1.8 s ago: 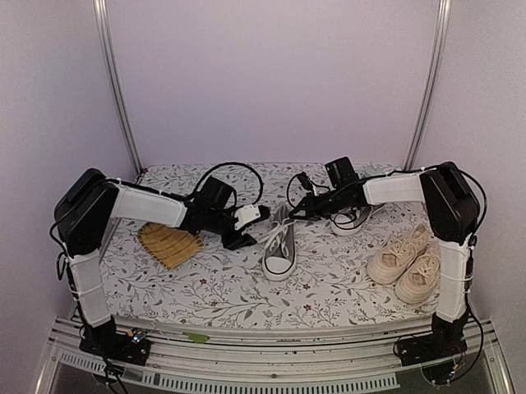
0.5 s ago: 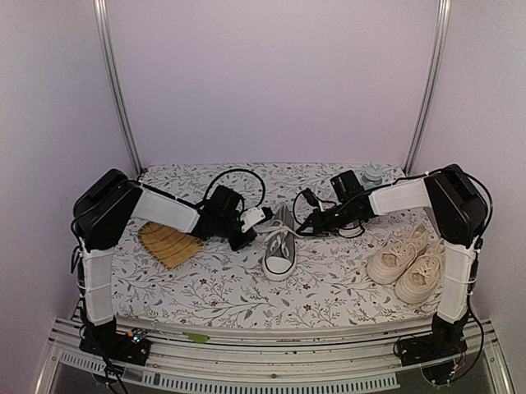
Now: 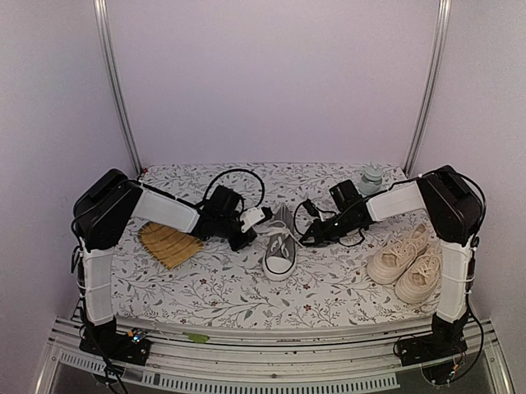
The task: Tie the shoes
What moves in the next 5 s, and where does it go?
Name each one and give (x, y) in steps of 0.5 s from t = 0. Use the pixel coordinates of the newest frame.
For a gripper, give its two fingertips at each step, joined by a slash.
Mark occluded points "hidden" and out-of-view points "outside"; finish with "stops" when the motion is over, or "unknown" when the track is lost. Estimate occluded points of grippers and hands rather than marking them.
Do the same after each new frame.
grey sneaker with white laces: (279, 245) (279, 245) (279, 245) (279, 245) (281, 246) (281, 246) (285, 244) (296, 232) (295, 206) (279, 205) (278, 210)
robot's left gripper: (253, 236)/(253, 236) (254, 237)/(254, 237) (255, 238)/(255, 238) (261, 250)/(261, 251) (260, 249)/(264, 258) (246, 235)/(257, 260) (229, 213)/(247, 233) stops
robot's right gripper: (301, 243)/(301, 243) (301, 245)/(301, 245) (302, 245)/(302, 245) (298, 239)/(298, 239) (298, 237)/(302, 237) (288, 205)/(304, 203) (270, 211)/(285, 209) (288, 203)/(289, 203) (306, 166)/(307, 166) (280, 170)/(281, 170) (283, 170)/(303, 167)

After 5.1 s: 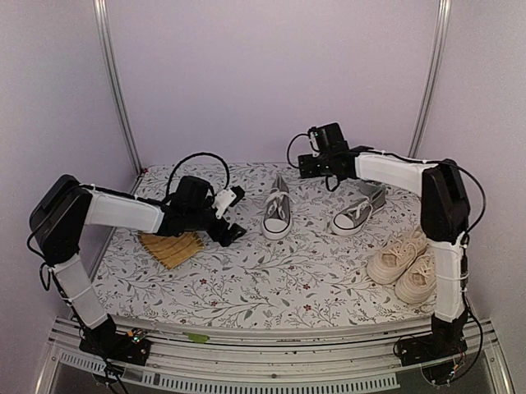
grey sneaker with white laces: (358, 214) (358, 214) (360, 215) (340, 210) (317, 195) (305, 205) (296, 227) (287, 249) (281, 263) stops
robot's left gripper: (227, 212)/(245, 232) (226, 210)/(244, 230) (226, 210)/(244, 231) (241, 211)/(254, 234) (277, 197)/(290, 224) (279, 211)/(279, 211) (251, 215)/(251, 215) (231, 230)/(231, 230) (234, 234)/(234, 234) (235, 240)/(235, 240) (236, 239)/(236, 239)
robot's right gripper: (304, 166)/(325, 163) (377, 188)/(399, 198) (378, 196)/(380, 197) (352, 187)/(353, 187) (299, 147)/(300, 147) (301, 137)/(302, 137) (293, 194)/(294, 194) (272, 218)/(290, 215) (331, 247)/(353, 245) (297, 225)/(324, 223) (286, 220)/(300, 218)

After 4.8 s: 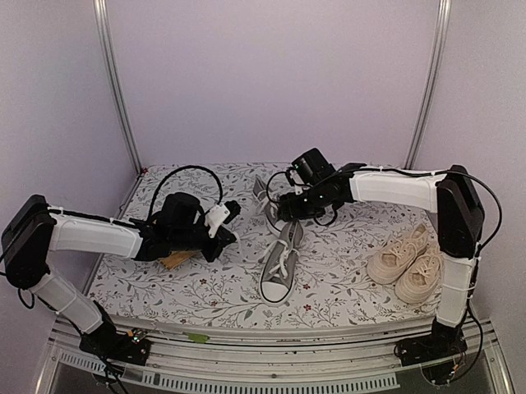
grey sneaker with white laces: (281, 263) (272, 264) (263, 266) stops
robot's left gripper: (236, 239)/(236, 239) (235, 238)/(235, 238) (230, 230)/(230, 230) (228, 233)/(228, 233) (227, 235)/(228, 235) (219, 240)/(225, 246) (203, 232)/(218, 239) (215, 256)/(228, 259) (214, 255)/(226, 260) (218, 256)/(218, 256) (228, 233)/(229, 233)
robot's right gripper: (280, 214)/(299, 212) (287, 222)/(288, 222) (250, 221)/(251, 221) (281, 217)/(301, 211) (330, 252)/(350, 251) (333, 253)/(333, 253) (338, 223)/(338, 223) (340, 221)/(340, 221) (341, 220)/(341, 220) (340, 218)/(340, 218) (285, 205)/(285, 205)

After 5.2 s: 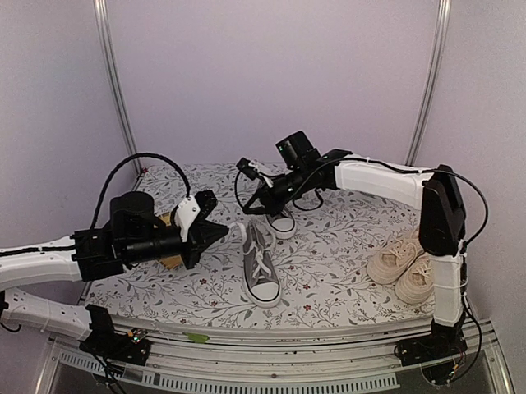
robot's left gripper: (228, 231)/(228, 231) (235, 226)/(235, 226) (243, 199)/(243, 199) (242, 192)/(242, 192) (243, 193)/(244, 194) (246, 197)/(246, 197) (236, 197)/(247, 209) (234, 245)/(243, 254) (237, 259)/(239, 261) (248, 237)/(248, 237) (248, 234)/(248, 234)
robot's right gripper: (244, 212)/(244, 212) (235, 222)/(240, 212) (257, 201)/(260, 181) (247, 213)/(247, 191) (246, 202)/(247, 188) (246, 195)/(246, 193) (258, 186)/(258, 186) (262, 202)/(262, 202) (263, 202)/(263, 202) (260, 195)/(260, 195) (256, 206)/(256, 206)

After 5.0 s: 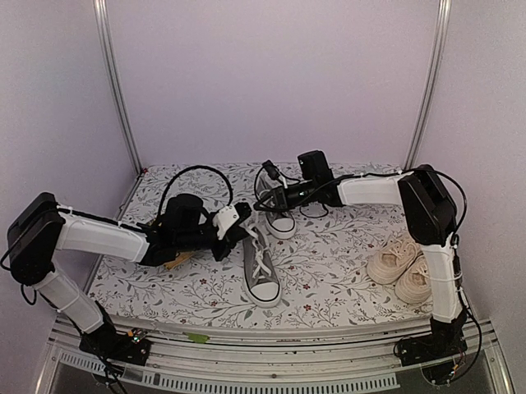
robot's left gripper: (248, 234)/(248, 234) (248, 232)/(248, 232) (251, 235)/(251, 235) (251, 242)/(251, 242) (249, 242)/(249, 242) (247, 243)/(247, 243) (246, 243)/(247, 243) (230, 248)/(230, 248) (194, 254)/(194, 254) (180, 255)/(180, 255) (179, 255)/(180, 255)
robot's right gripper: (256, 207)/(256, 207) (260, 224)/(260, 224) (267, 240)/(267, 239) (270, 239)/(277, 236) (296, 232)/(302, 229) (276, 262)/(282, 258) (276, 257)/(276, 257) (334, 235)/(334, 235) (373, 236)/(373, 236) stops

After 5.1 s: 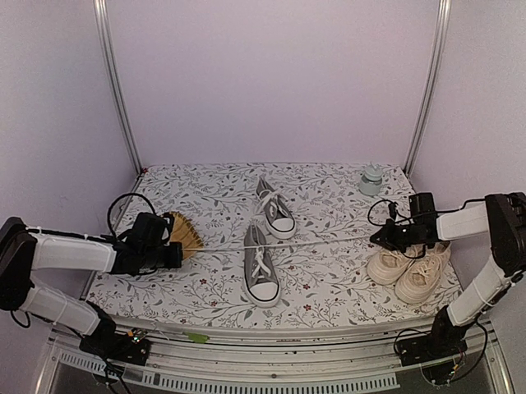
robot's left gripper: (181, 255)/(181, 255) (216, 224)/(216, 224) (227, 213)/(227, 213) (228, 210)/(228, 210) (228, 209)/(228, 209) (248, 264)/(253, 277) (241, 235)/(244, 245) (246, 228)/(248, 238) (251, 227)/(251, 231) stops
robot's right gripper: (371, 238)/(371, 238) (298, 263)/(298, 263) (270, 237)/(278, 222) (248, 241)/(251, 229) (247, 232)/(247, 232) (255, 229)/(255, 229) (255, 229)/(255, 229) (255, 229)/(255, 229) (254, 229)/(254, 229) (259, 237)/(261, 226) (254, 243)/(257, 233)

